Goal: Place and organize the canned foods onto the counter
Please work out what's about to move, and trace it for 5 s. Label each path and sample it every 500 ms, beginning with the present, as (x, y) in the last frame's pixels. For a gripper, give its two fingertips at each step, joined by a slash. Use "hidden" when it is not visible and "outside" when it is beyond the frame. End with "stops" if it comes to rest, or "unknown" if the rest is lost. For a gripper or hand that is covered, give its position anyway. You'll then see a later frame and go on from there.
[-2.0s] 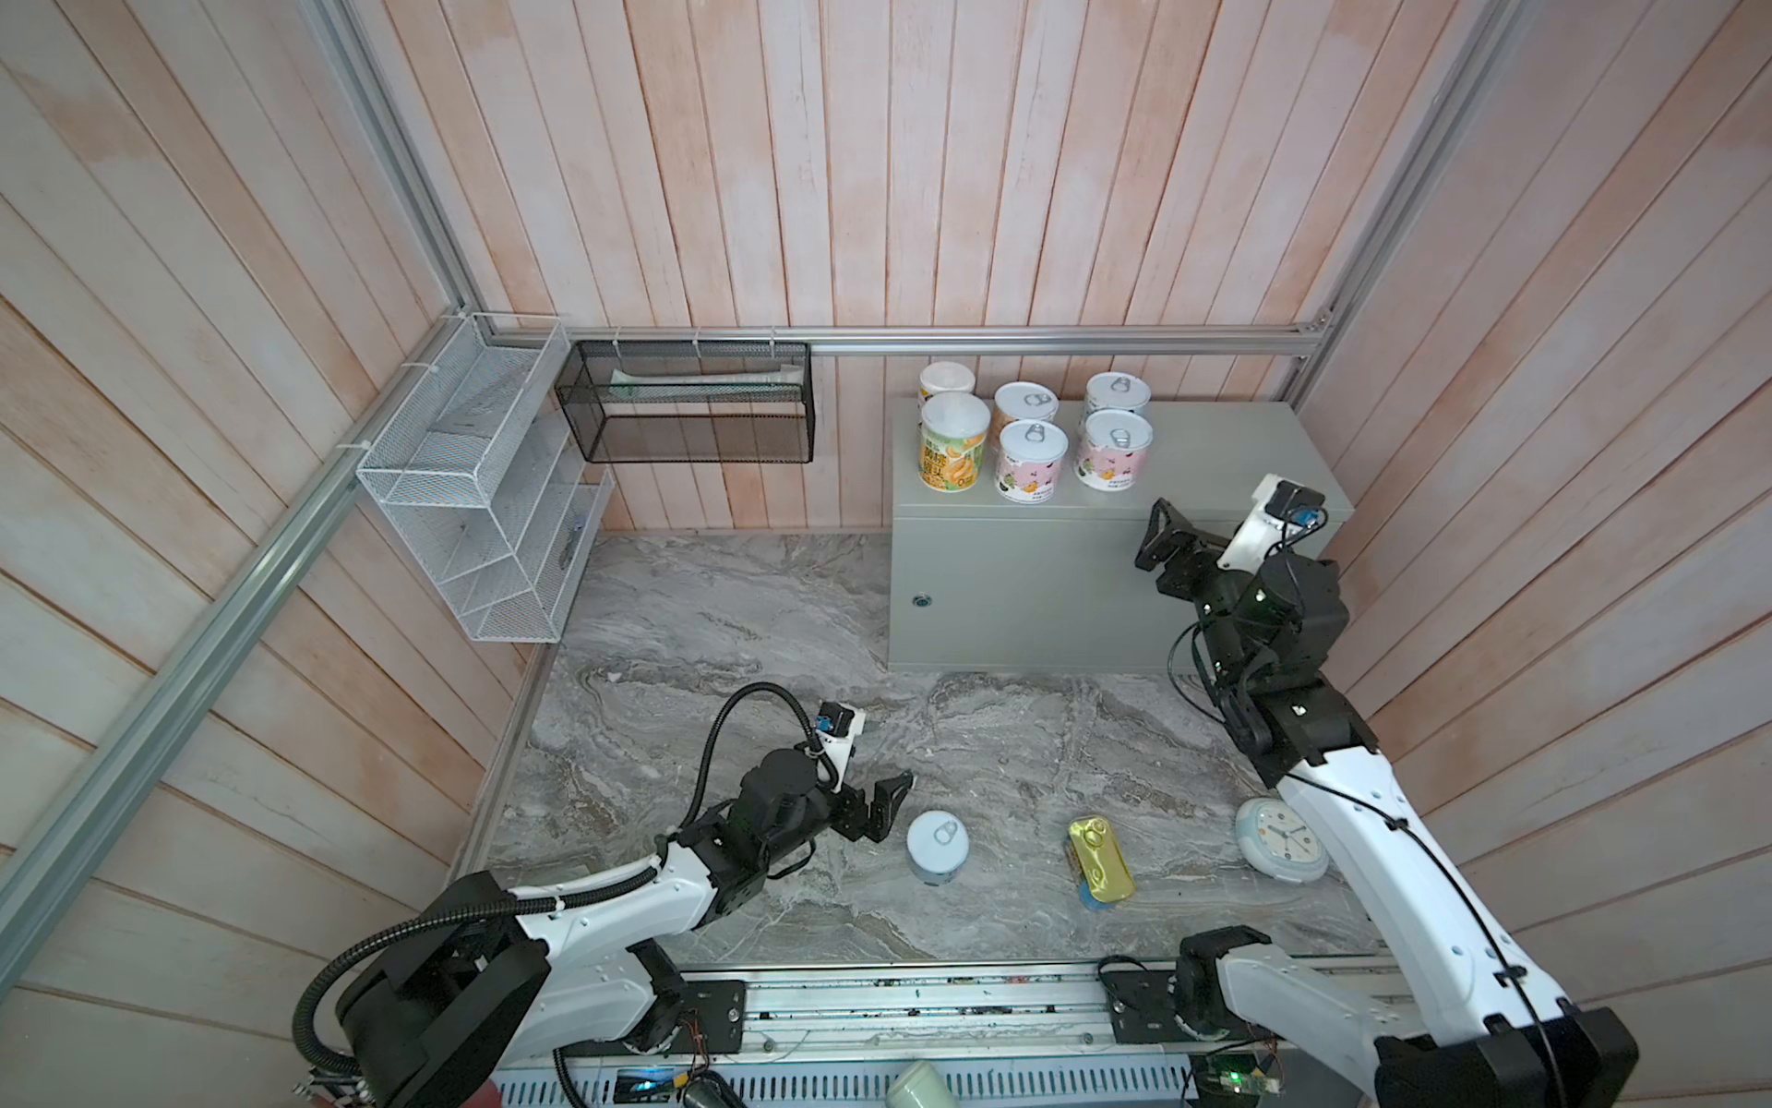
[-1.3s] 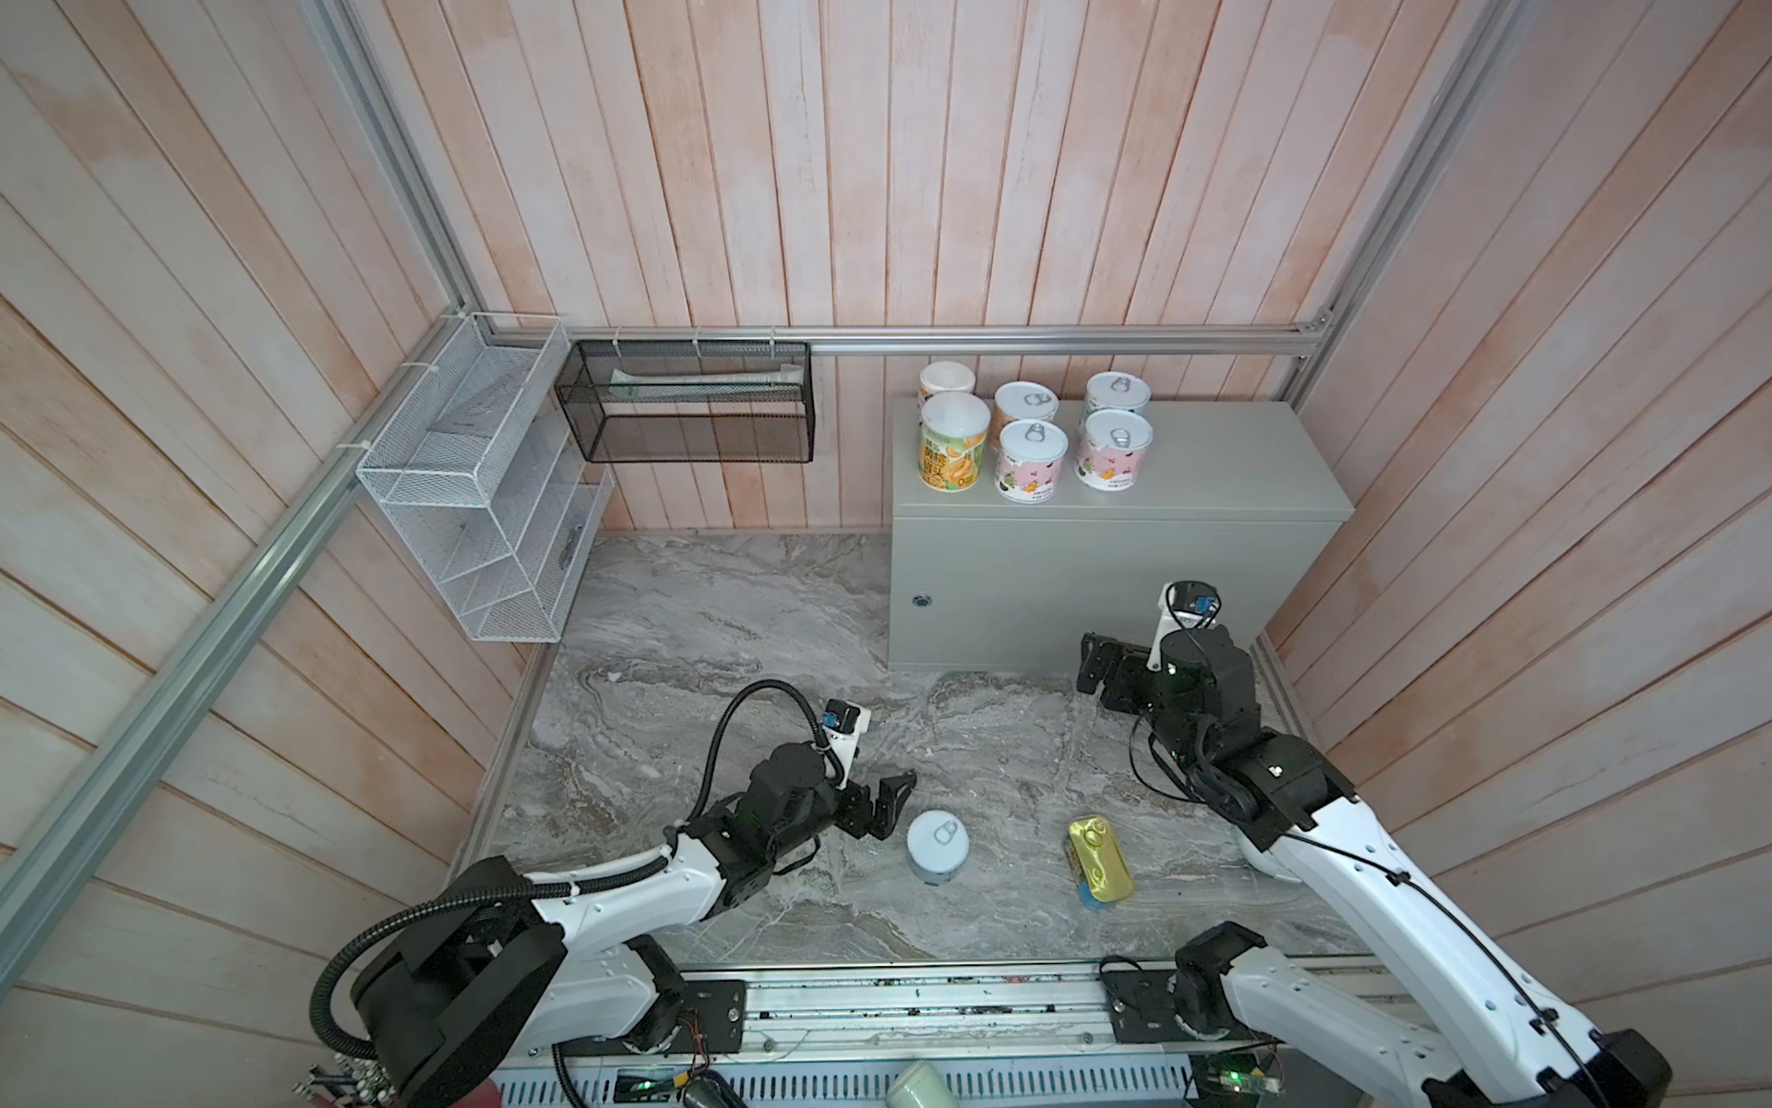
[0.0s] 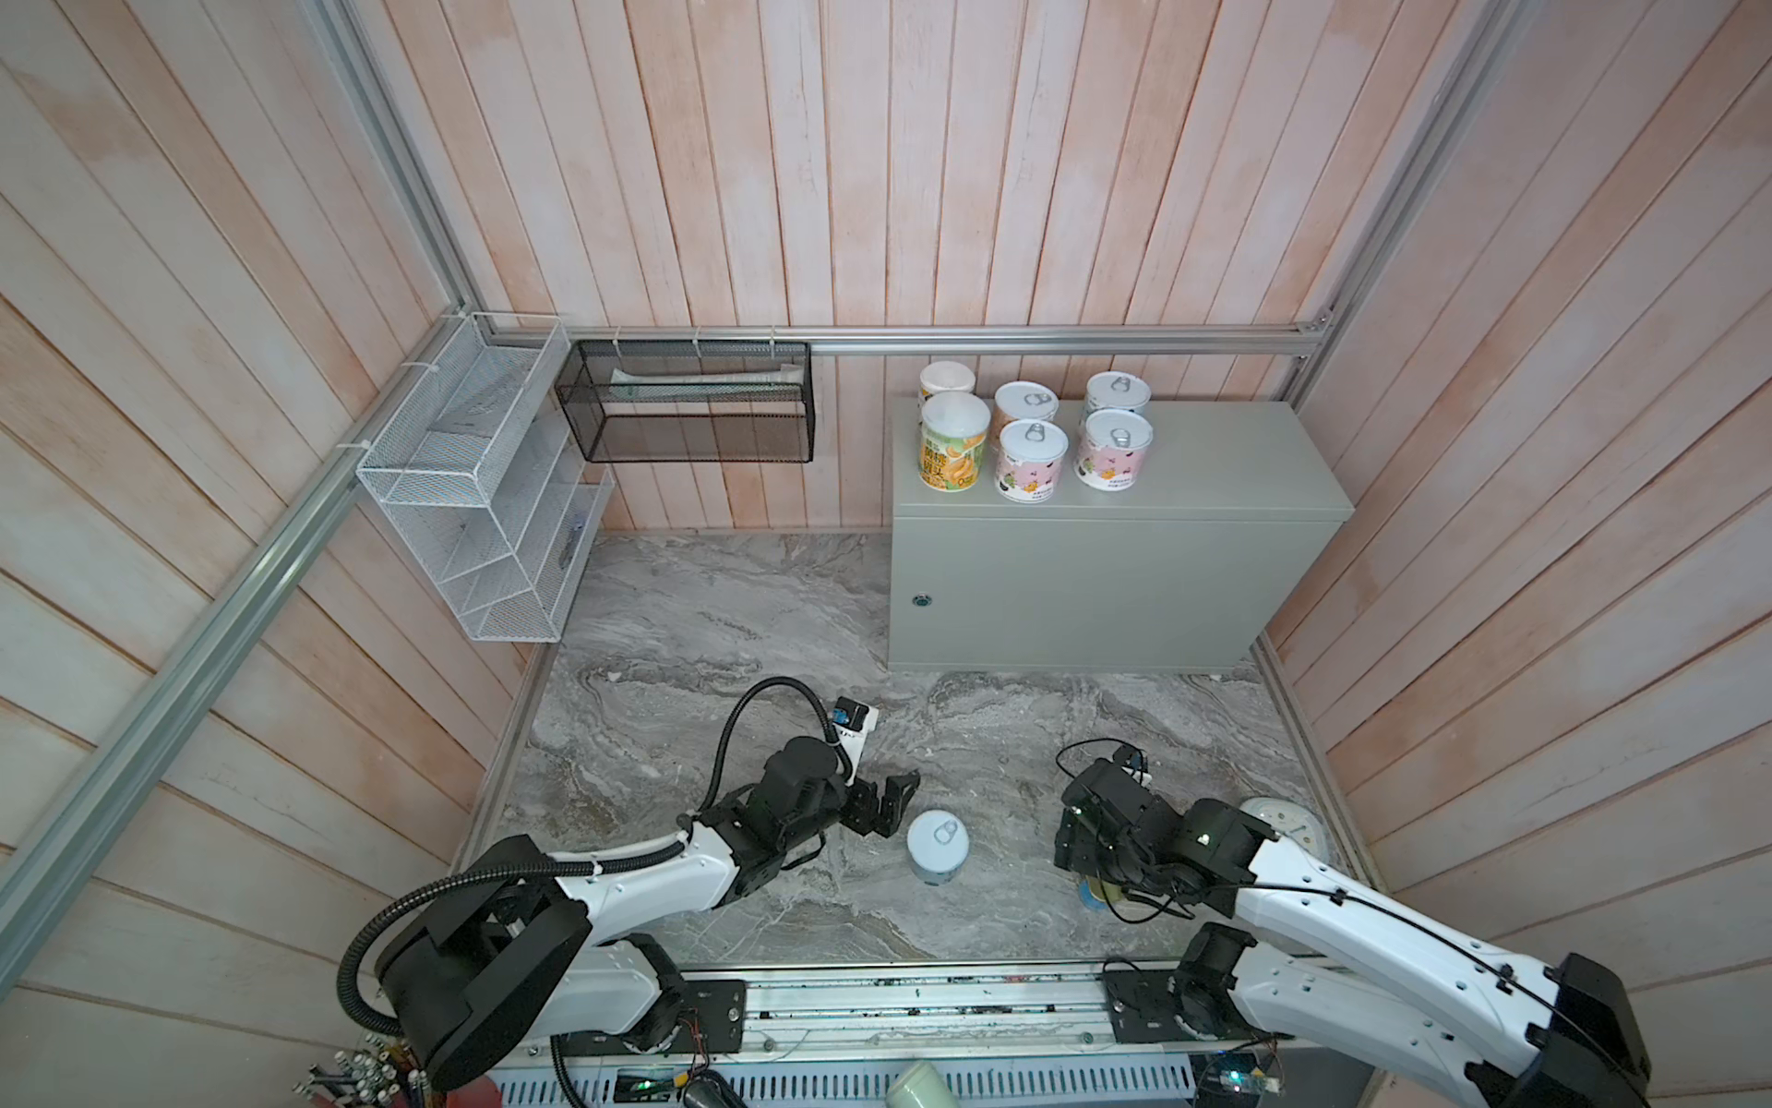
gold and blue rectangular tin: (1097, 861) (1097, 861) (1097, 861) (1097, 861) (1097, 861) (1093, 863) (1090, 864) (1085, 858) (1079, 847) (1077, 825) hidden
robot's right gripper: (1055, 835)/(1109, 853) (1064, 839)/(1118, 852) (1061, 838)/(1116, 846) (1061, 847)/(1117, 854) (1066, 851)/(1124, 858) (1062, 847)/(1113, 853) (1055, 844)/(1103, 849) (1057, 854)/(1095, 860) (1050, 846)/(1089, 852) (1055, 785)/(1094, 793) (1108, 695)/(1150, 706)

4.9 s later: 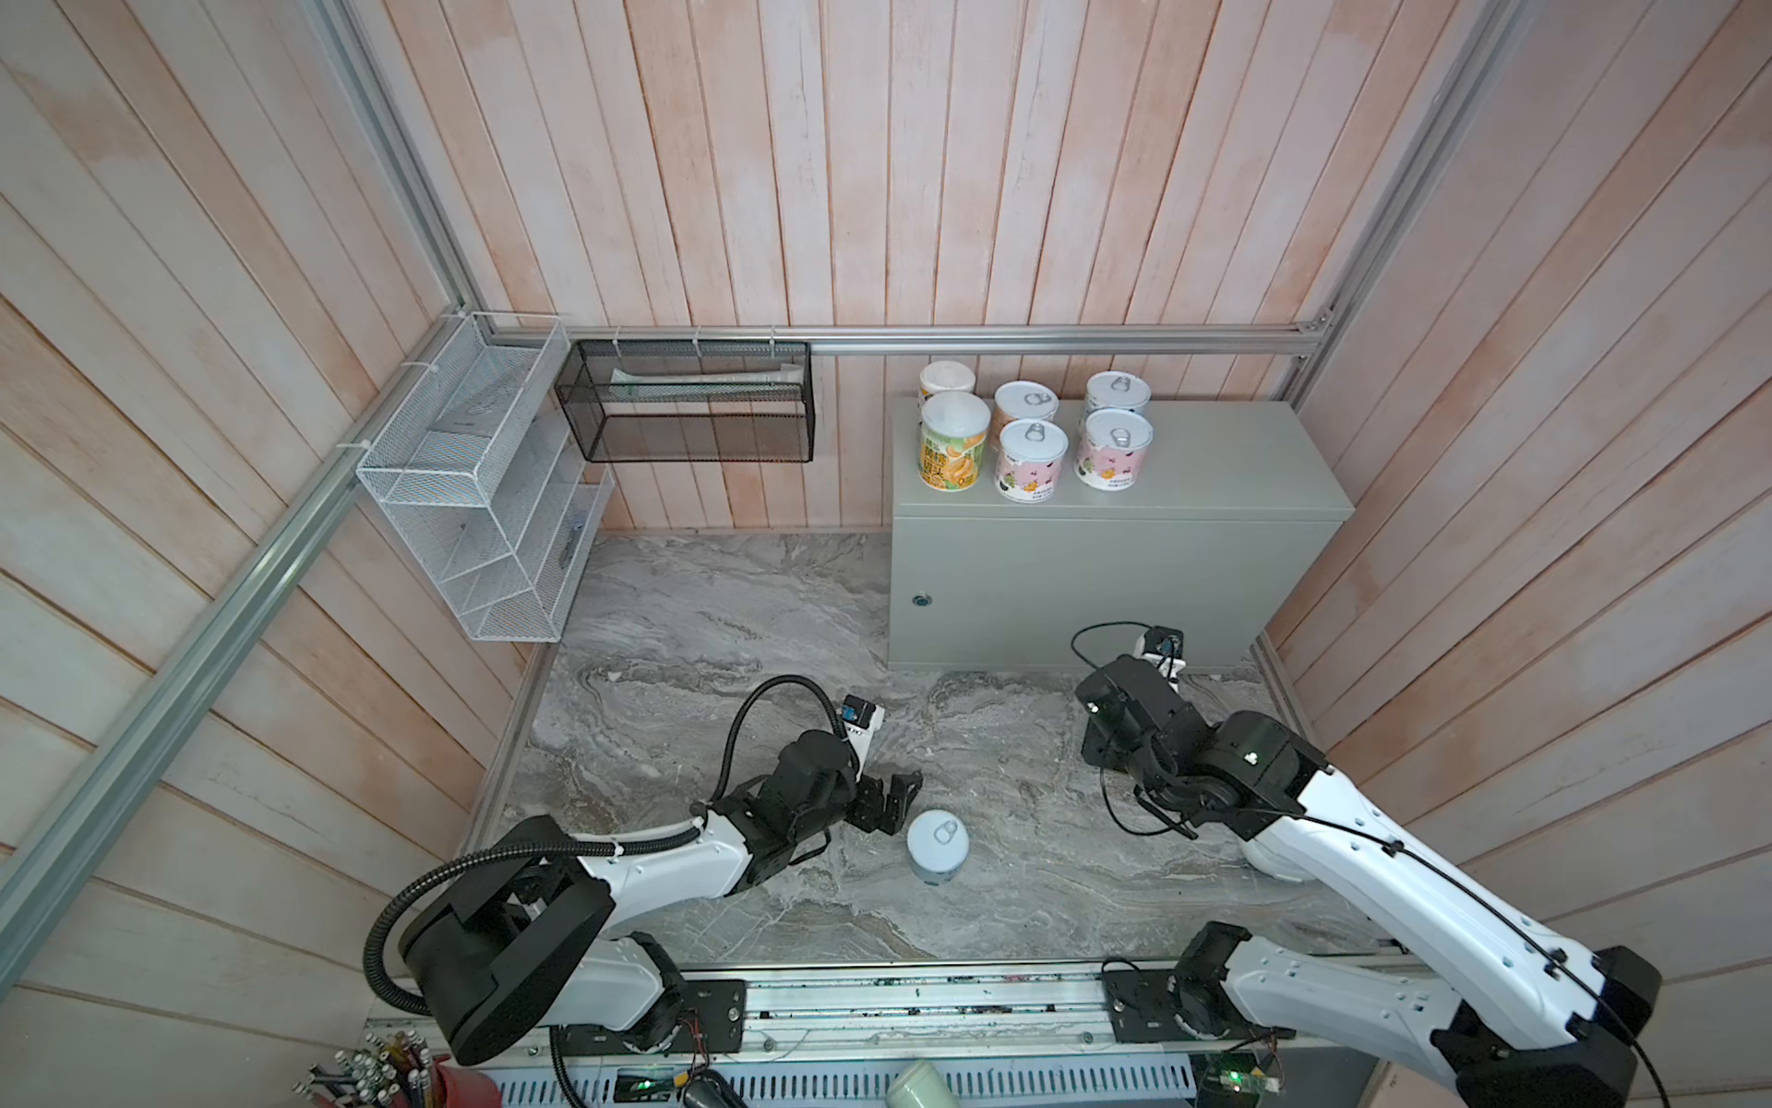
robot's right gripper: (1093, 715)/(1134, 726) (1141, 620)/(1186, 630) (1154, 540)/(1202, 547) (1174, 468)/(1223, 472) (1162, 419)/(1210, 419) (1163, 430)/(1208, 430) (1151, 424)/(1215, 423) (1151, 425)/(1216, 426) (1181, 438)/(1226, 442) (1166, 465)/(1203, 468) (1166, 447)/(1202, 450)

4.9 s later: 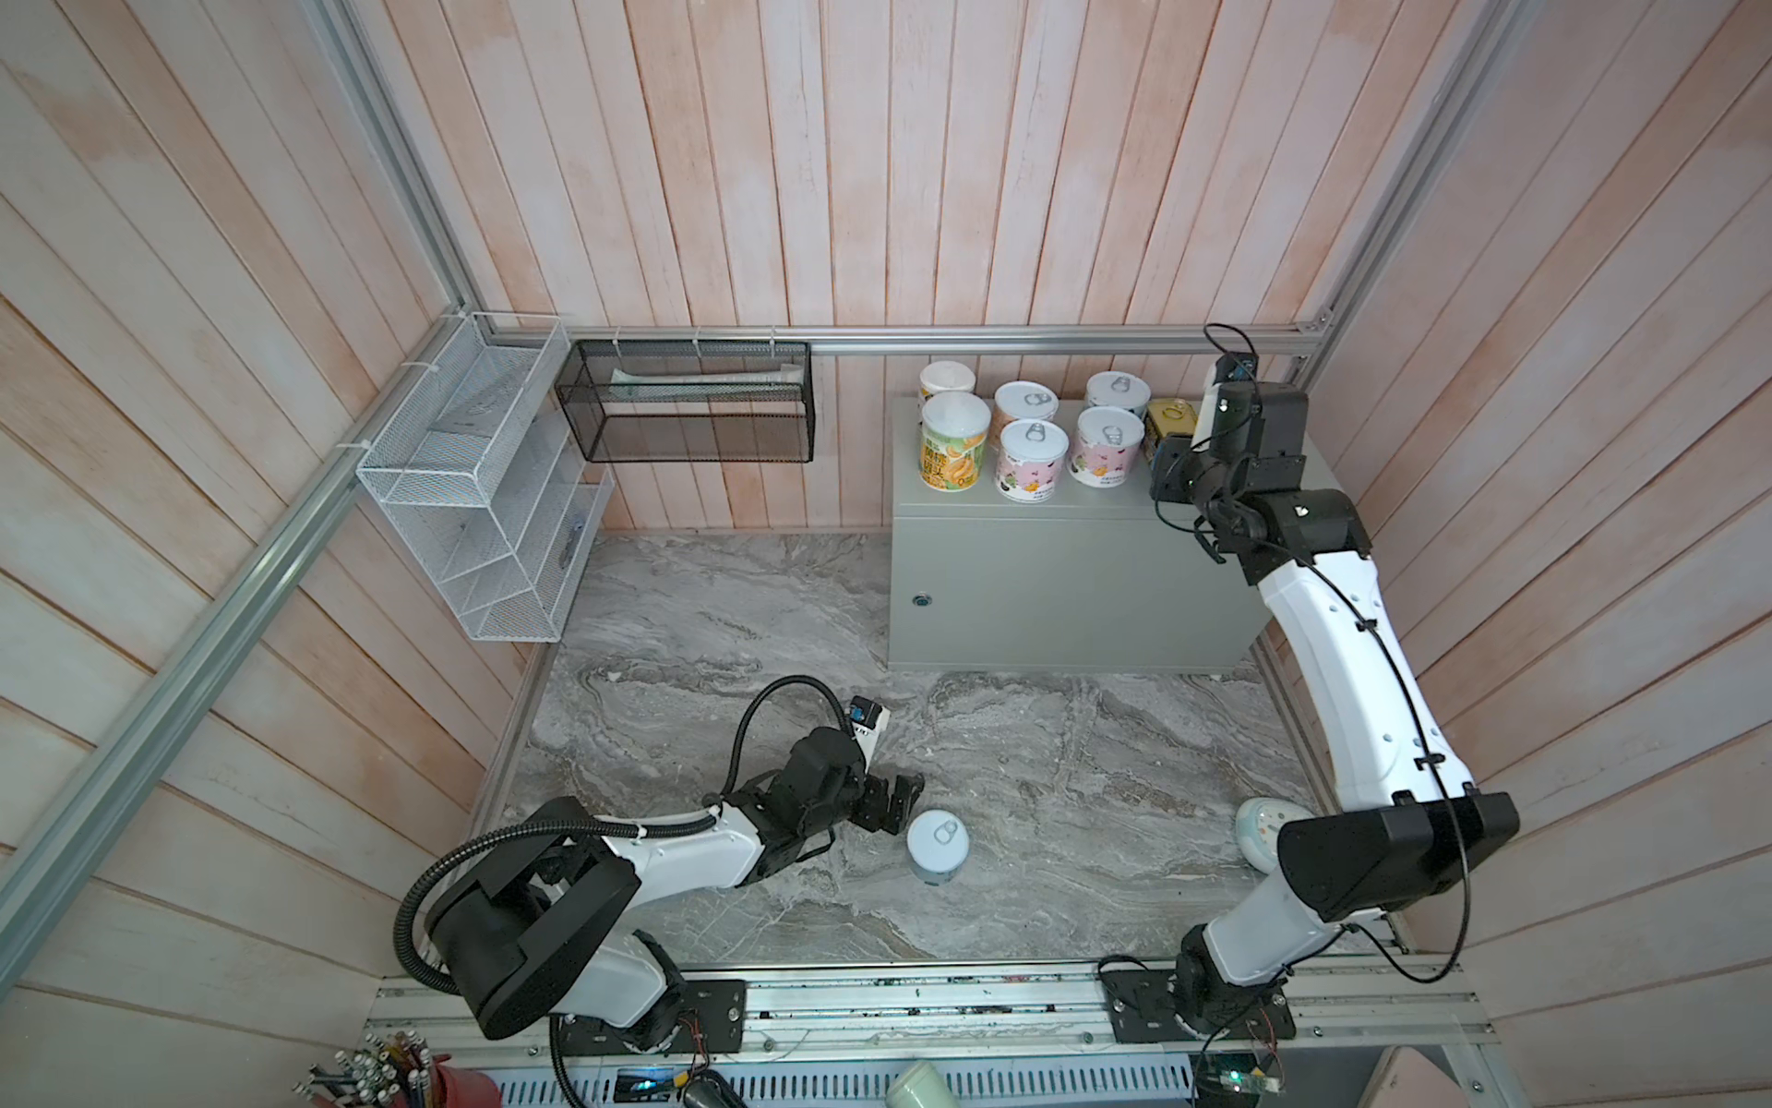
pale blue round can: (939, 848) (939, 848) (939, 848) (939, 848) (939, 848) (939, 848) (939, 848) hidden hidden (914, 786) (935, 776)
robot's left gripper: (864, 760)/(921, 785) (864, 760)/(921, 785) (864, 759)/(921, 785) (862, 760)/(920, 787) (867, 735)/(928, 760) (891, 804)/(951, 837) (911, 829)/(973, 867) (906, 827)/(957, 858) (903, 812)/(949, 836) (898, 760)/(945, 777) (924, 745)/(969, 765)
robot's right gripper: (1166, 447)/(1202, 451) (1184, 439)/(1219, 443) (1201, 417)/(1237, 423) (1224, 452)/(1279, 462) (1186, 550)/(1253, 558) (1075, 683)/(1138, 678) (1069, 724)/(1127, 723) (1071, 727)/(1128, 727) (1058, 737)/(1109, 736) (1004, 783)/(1049, 766) (946, 816)/(993, 774)

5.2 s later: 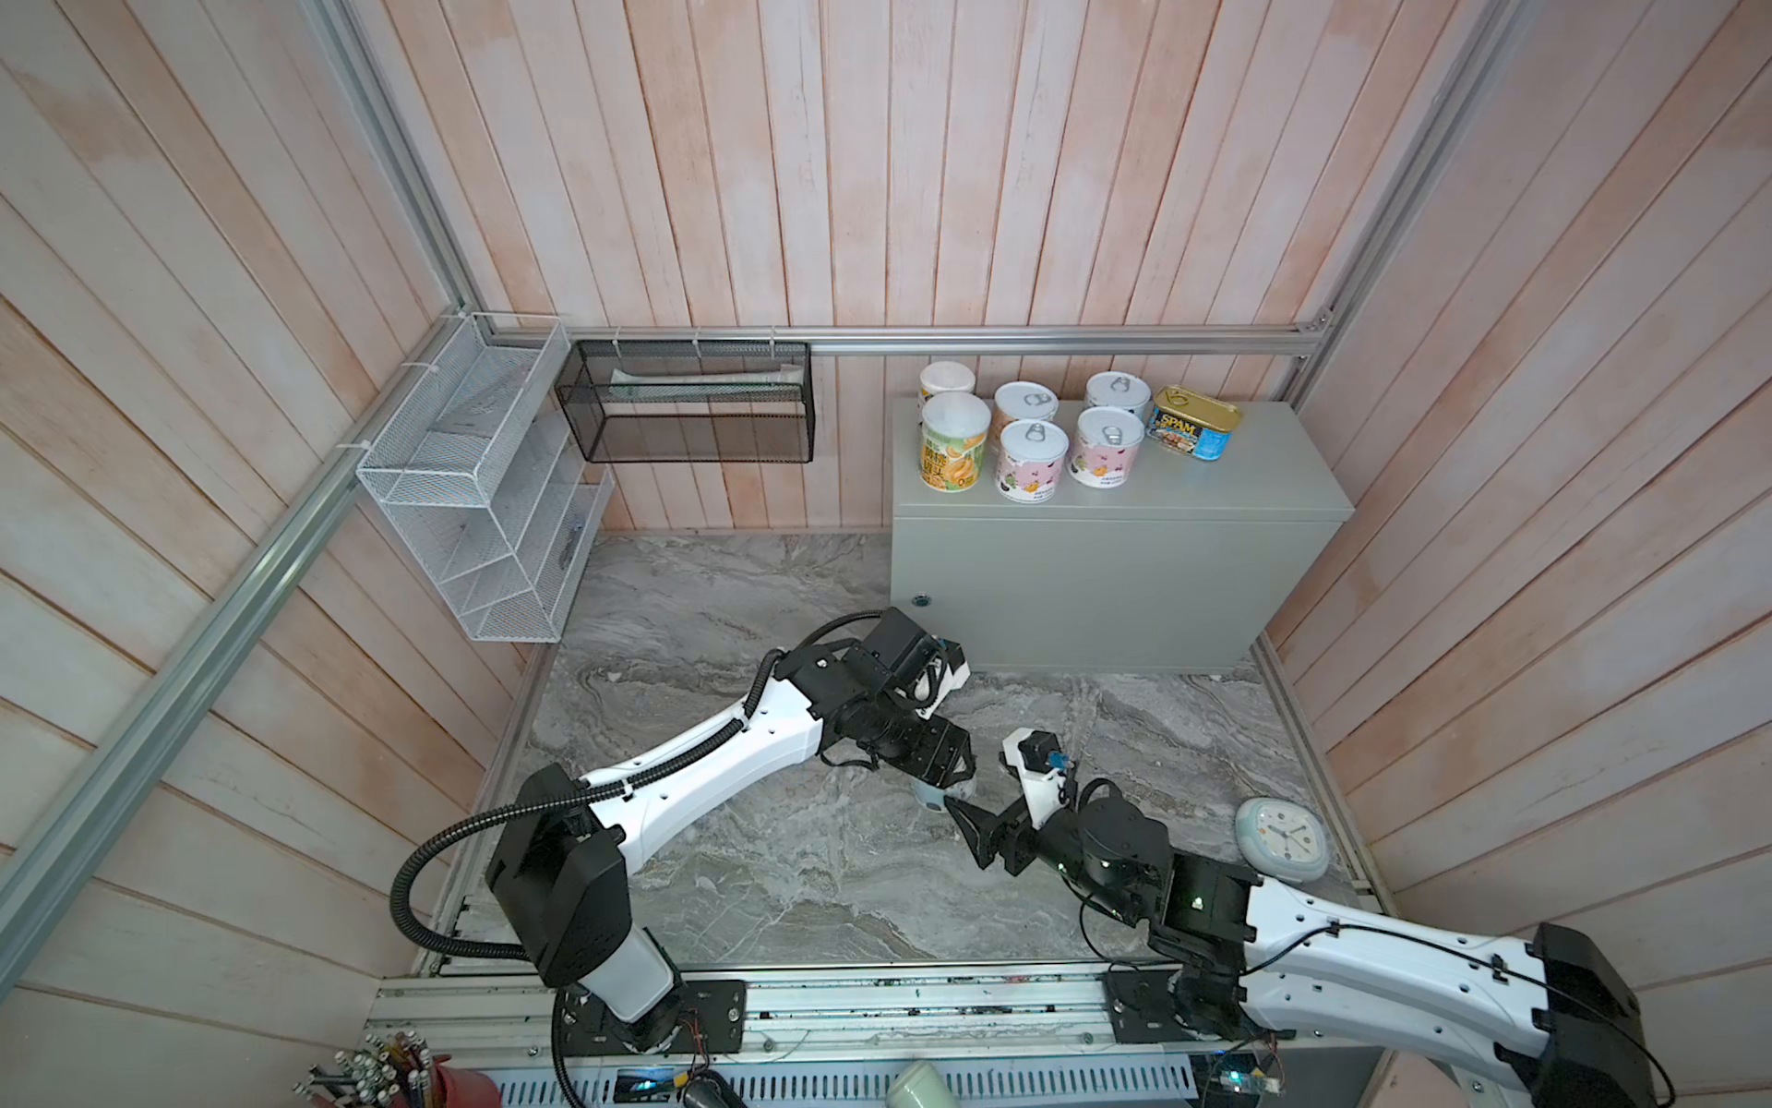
pale blue round can: (941, 776) (941, 778) (944, 778) (947, 778) (952, 778) (957, 778) (960, 778) (961, 778) (978, 769) (1011, 743) (1066, 704)
robot's left gripper: (925, 753)/(970, 773) (928, 759)/(973, 780) (930, 758)/(974, 779) (936, 757)/(979, 776) (942, 756)/(984, 775) (941, 753)/(983, 771) (946, 752)/(988, 768) (944, 754)/(986, 769) (945, 748)/(992, 764) (918, 755)/(975, 775) (875, 739)/(936, 760)
robot's right gripper: (946, 797)/(995, 757) (938, 793)/(982, 755) (933, 796)/(972, 761) (929, 791)/(967, 756) (938, 788)/(972, 758) (935, 786)/(971, 755) (929, 778)/(971, 745) (925, 775)/(964, 743) (932, 763)/(969, 735) (978, 738)/(1020, 724) (1032, 711)/(1079, 701)

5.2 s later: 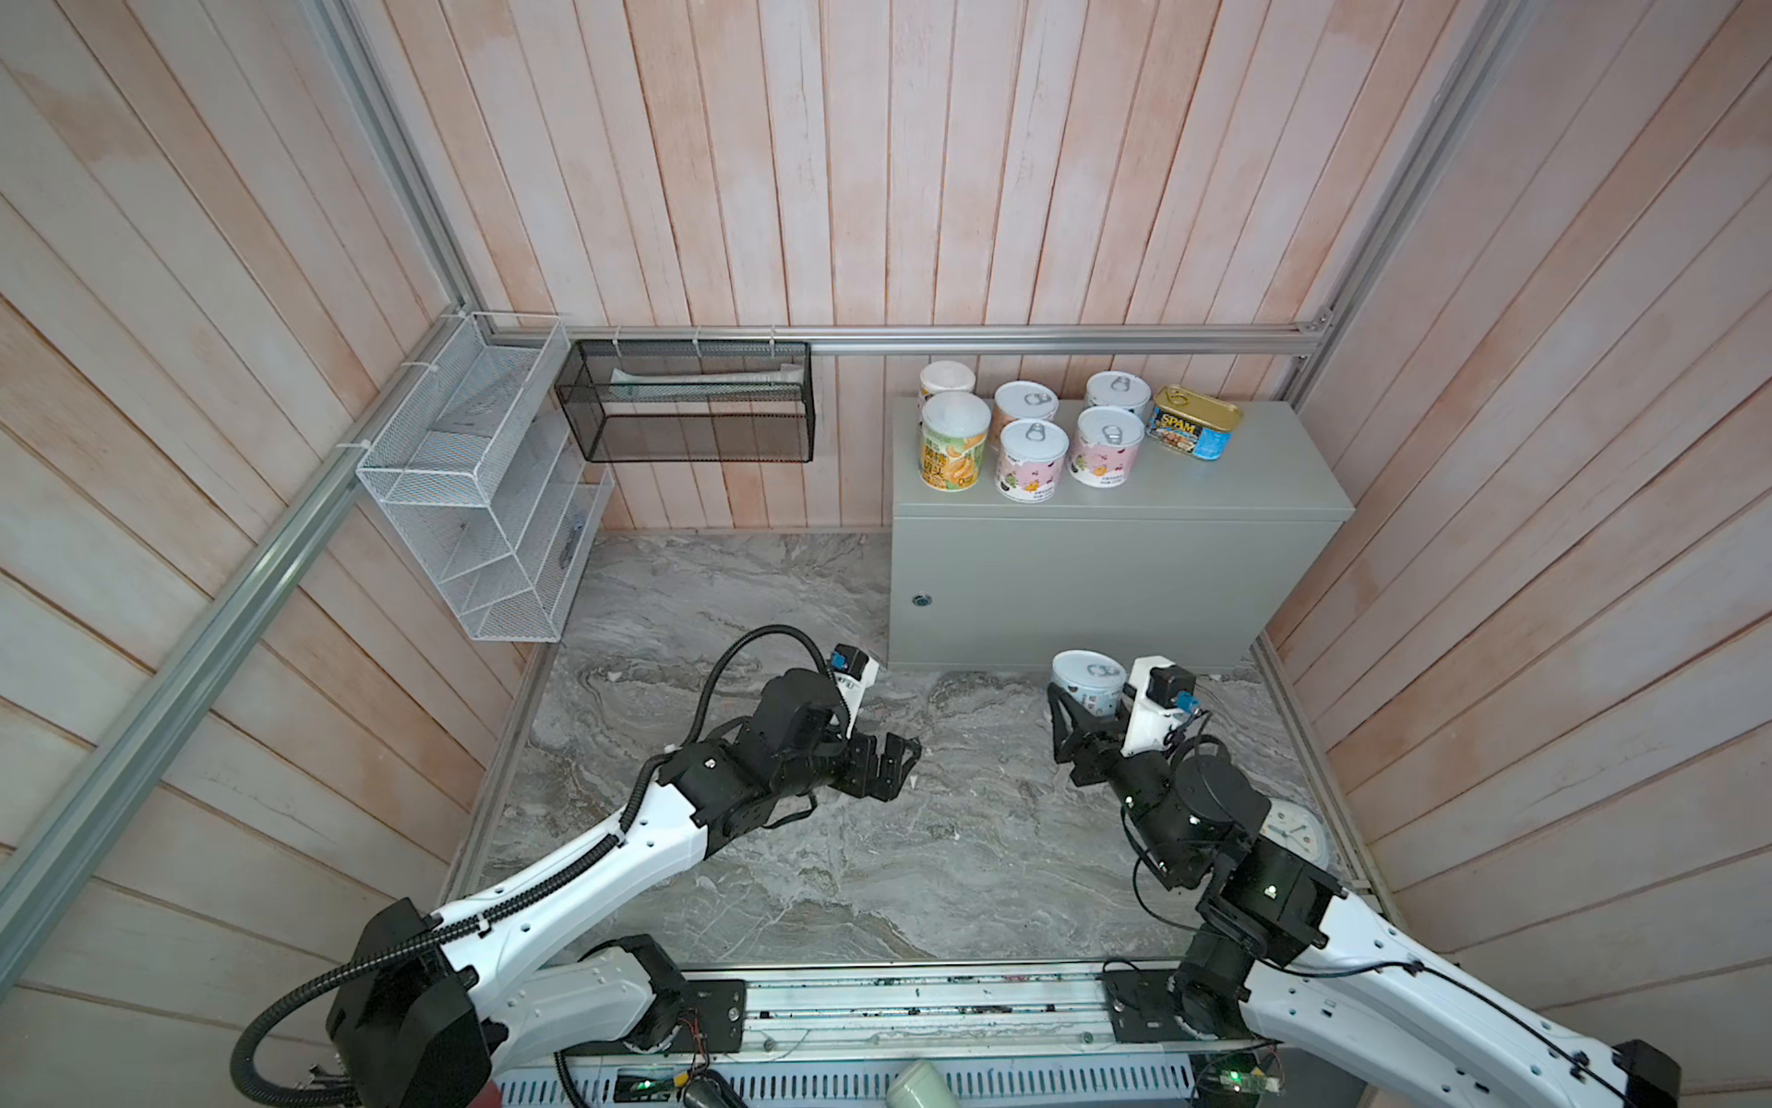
pale blue round can: (1085, 690) (1141, 573) (1175, 496) (1208, 445) (1191, 449) stops
robot's left gripper: (855, 731)/(918, 753) (807, 740)/(872, 762) (789, 747)/(855, 767) (789, 745)/(855, 764) (787, 745)/(853, 763) (787, 749)/(853, 767) (789, 750)/(855, 768) (789, 745)/(855, 762) (736, 702)/(806, 704) (657, 679)/(725, 662) (635, 674)/(703, 661)
robot's right gripper: (1053, 687)/(1102, 679) (1102, 569)/(1159, 566) (1132, 476)/(1193, 477) (1193, 415)/(1248, 423) (1162, 434)/(1210, 442) (1158, 436)/(1211, 444) (1148, 444)/(1220, 451) (1170, 474)/(1245, 485) (1162, 581)/(1232, 594) (1166, 649)/(1235, 670) (1180, 663)/(1247, 691)

